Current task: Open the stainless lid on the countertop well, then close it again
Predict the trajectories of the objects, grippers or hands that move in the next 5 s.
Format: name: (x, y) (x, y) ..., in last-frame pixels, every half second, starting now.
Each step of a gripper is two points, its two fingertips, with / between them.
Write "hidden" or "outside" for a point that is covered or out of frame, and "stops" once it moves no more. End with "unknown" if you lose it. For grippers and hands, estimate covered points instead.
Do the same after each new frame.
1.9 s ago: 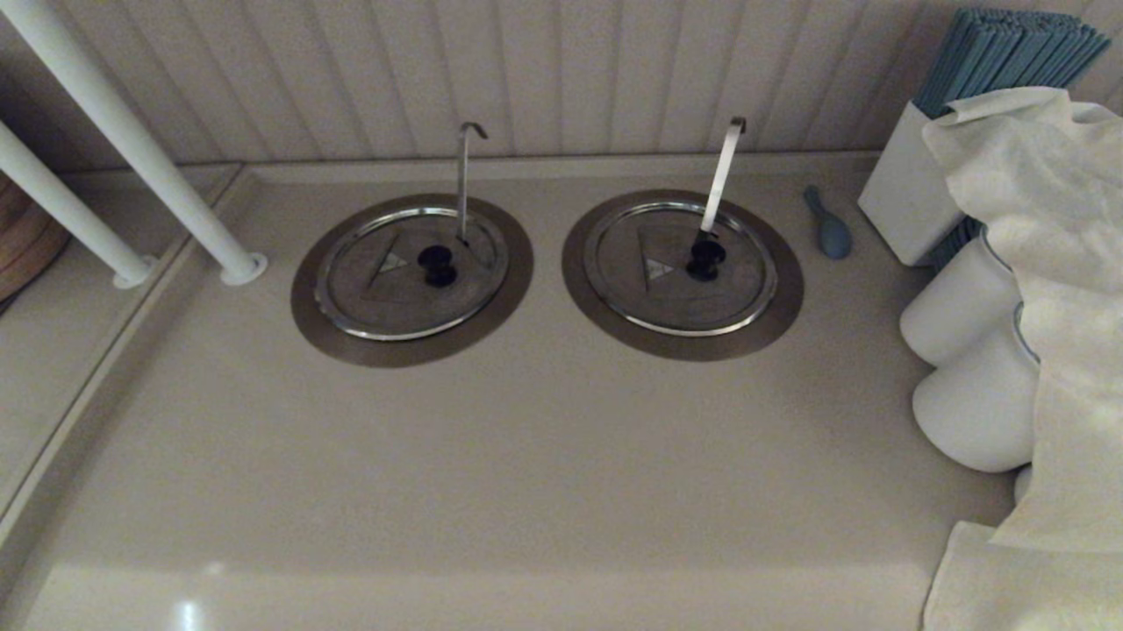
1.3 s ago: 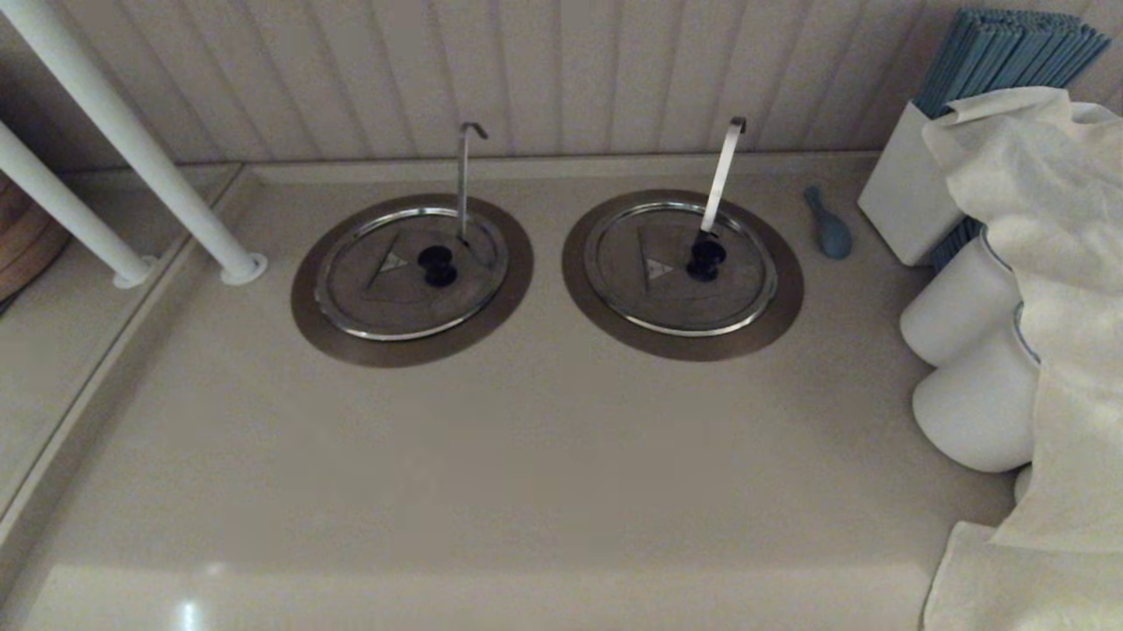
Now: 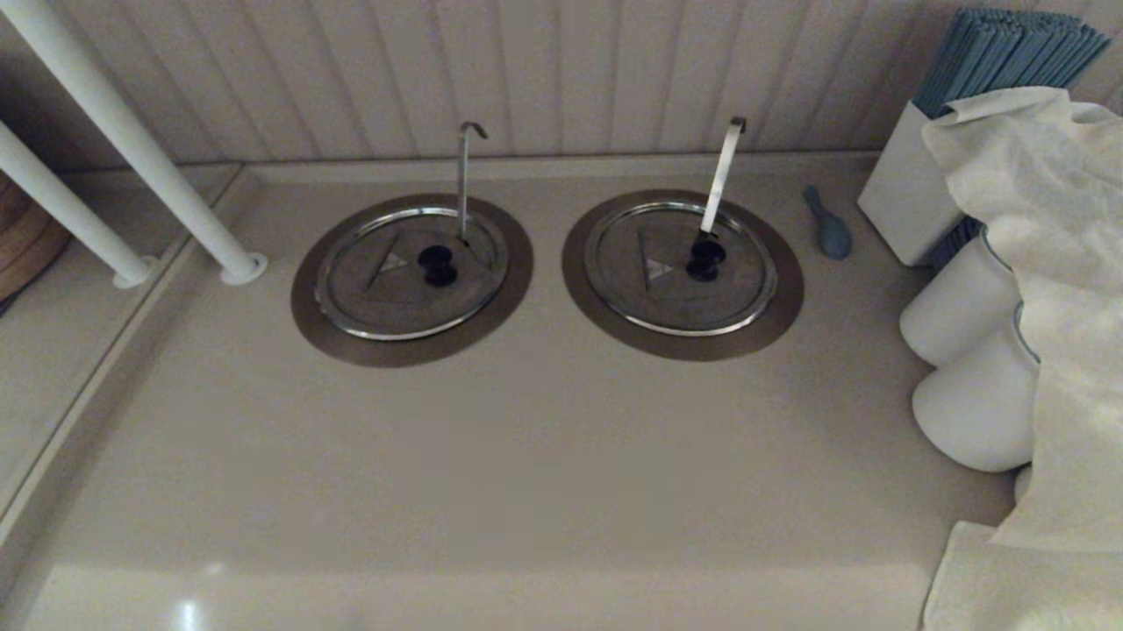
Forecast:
robot's left gripper: outside (98, 87)/(102, 86) (321, 185)/(324, 185) (388, 222)/(390, 222) (390, 244)/(423, 245) (386, 256)/(447, 258) (385, 263)/(455, 264) (396, 271)/(467, 272) (394, 275)/(464, 274) (385, 273)/(456, 275) (383, 271)/(455, 273)

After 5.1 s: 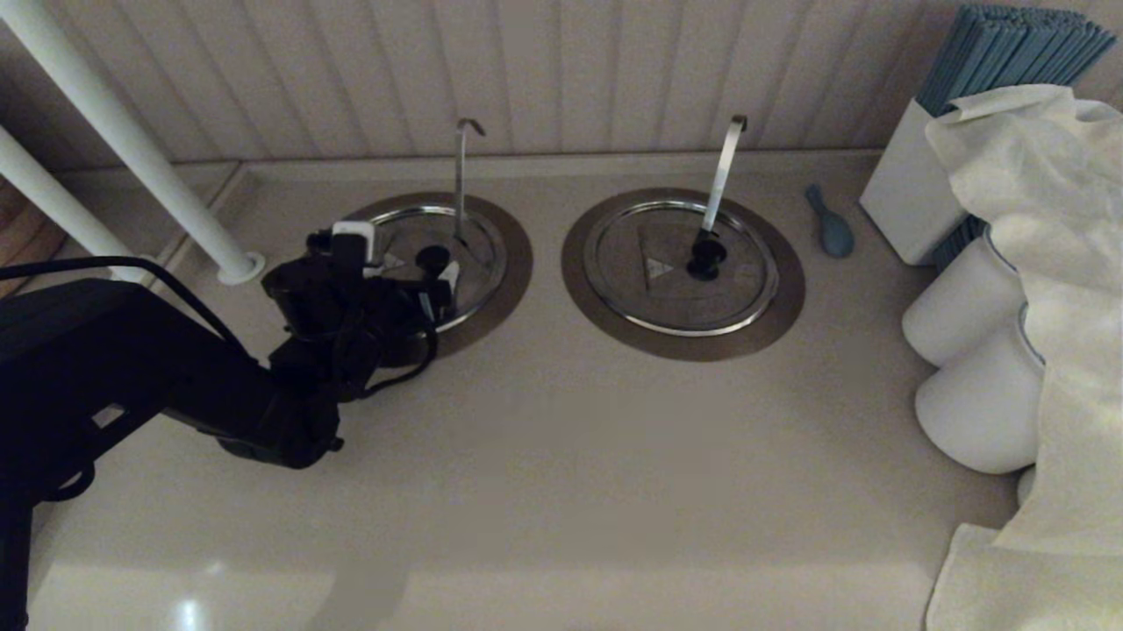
hinged stainless lid with black knob: (426, 263) (423, 261) (424, 262) (426, 263) (426, 263) (425, 262) (418, 259) (406, 253) (394, 247) (375, 240) (346, 239)
robot's left gripper: (381, 269)/(453, 271) (374, 260)/(447, 261) (360, 236)/(439, 236) (362, 237)/(441, 236) (384, 260)/(459, 262) (389, 269)/(463, 273) (368, 255)/(444, 257) (351, 239)/(430, 240) (320, 219)/(402, 217) (280, 199)/(366, 196) (218, 182)/(311, 178)

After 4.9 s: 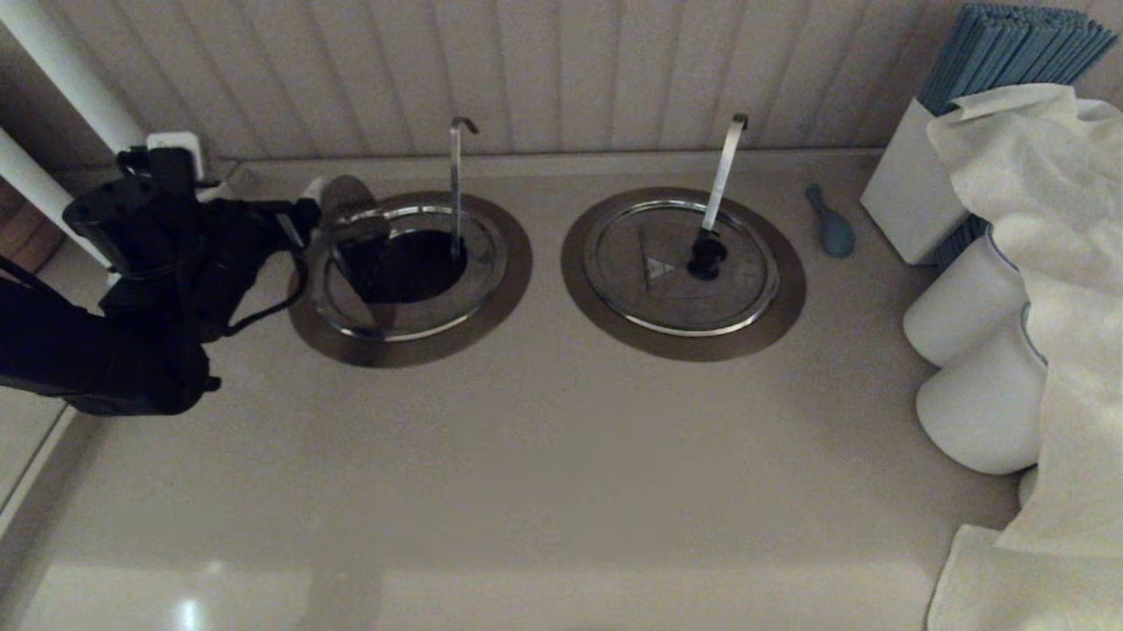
hinged stainless lid with black knob: (349, 237) (328, 253) stops
robot's left gripper: (231, 188)/(322, 184) (116, 113)/(226, 101) (173, 121)/(262, 97) (296, 124)/(368, 110) (338, 149)/(410, 139) (390, 168)/(458, 160) (419, 185)/(484, 178) (423, 190)/(487, 183) (432, 199)/(495, 192) (448, 196)/(480, 192) (462, 193)/(464, 193)

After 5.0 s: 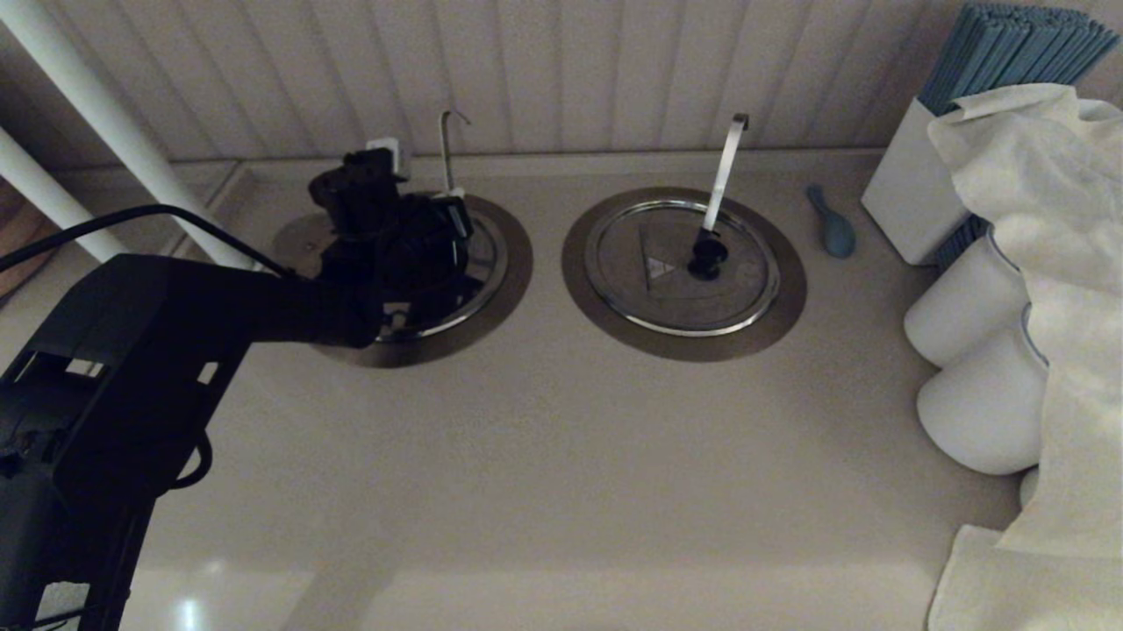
steel ladle with hooked handle: (451, 196) (439, 187) (417, 179) (401, 177) (388, 181) (377, 182) (378, 175) (380, 169) (385, 175) (389, 180) (376, 204)
robot's left gripper: (462, 193)/(464, 193) (449, 184)/(451, 184) (416, 168)/(418, 168) (421, 162)/(423, 162) (406, 167)/(408, 166) (390, 182)/(392, 182) (384, 176)/(387, 176) (389, 156)/(391, 156) (397, 166)/(399, 166) (403, 170)/(405, 170) (397, 199)/(399, 199)

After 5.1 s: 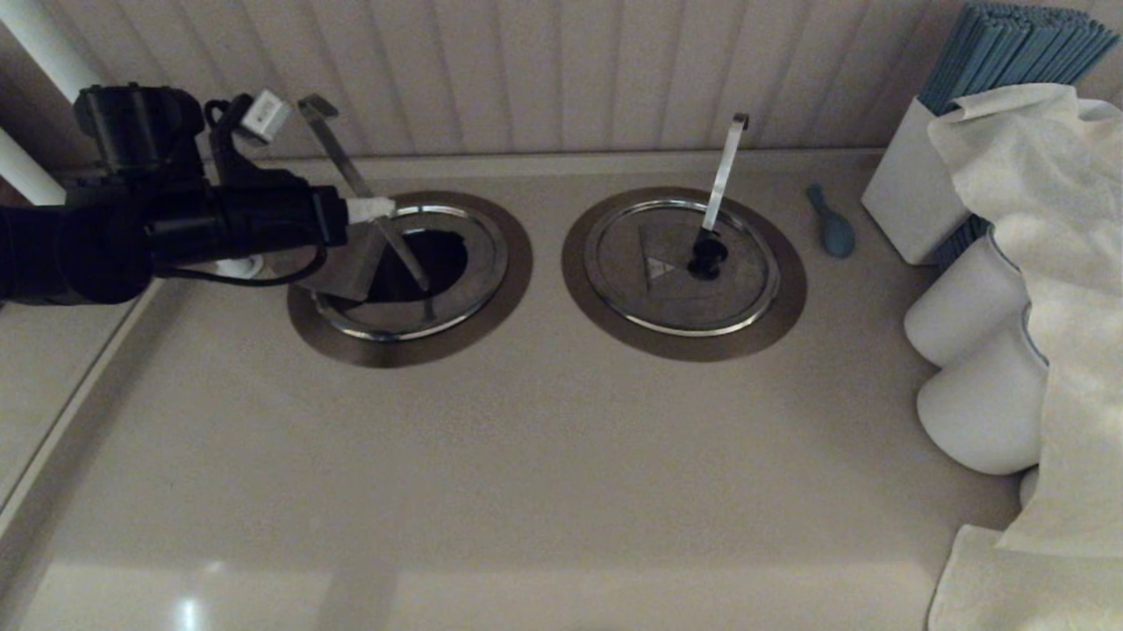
steel ladle with hooked handle: (374, 207) (381, 203) (388, 198) (395, 195) (396, 196) (396, 197) (402, 202) (422, 201) (442, 200) (454, 203) (459, 209)
robot's left gripper: (394, 205)/(396, 205) (365, 206)/(367, 206) (385, 182)/(387, 183) (410, 188)/(412, 188) (405, 200)/(407, 200) (382, 209)/(384, 209) (416, 200)/(418, 200) (435, 205)/(437, 205) (454, 218)/(456, 219) (448, 229)/(480, 234) (435, 212)/(489, 218)

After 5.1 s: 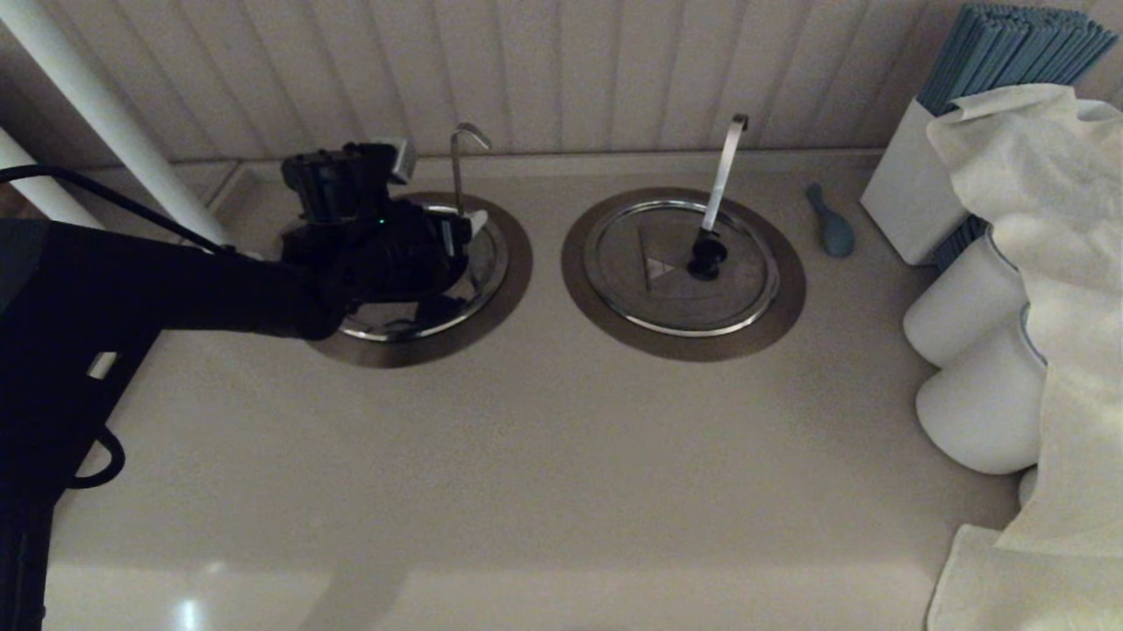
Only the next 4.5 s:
steel ladle with hooked handle: (460, 210) (450, 207) (453, 204) (458, 200) (440, 192) (443, 187) stops
robot's left gripper: (432, 210)/(488, 216) (412, 193)/(477, 197) (410, 186)/(479, 188) (418, 187)/(488, 186) (397, 177)/(469, 175) (384, 176)/(456, 174) (404, 184)/(474, 182) (389, 177)/(461, 175) (393, 187)/(465, 187) (396, 188)/(467, 190)

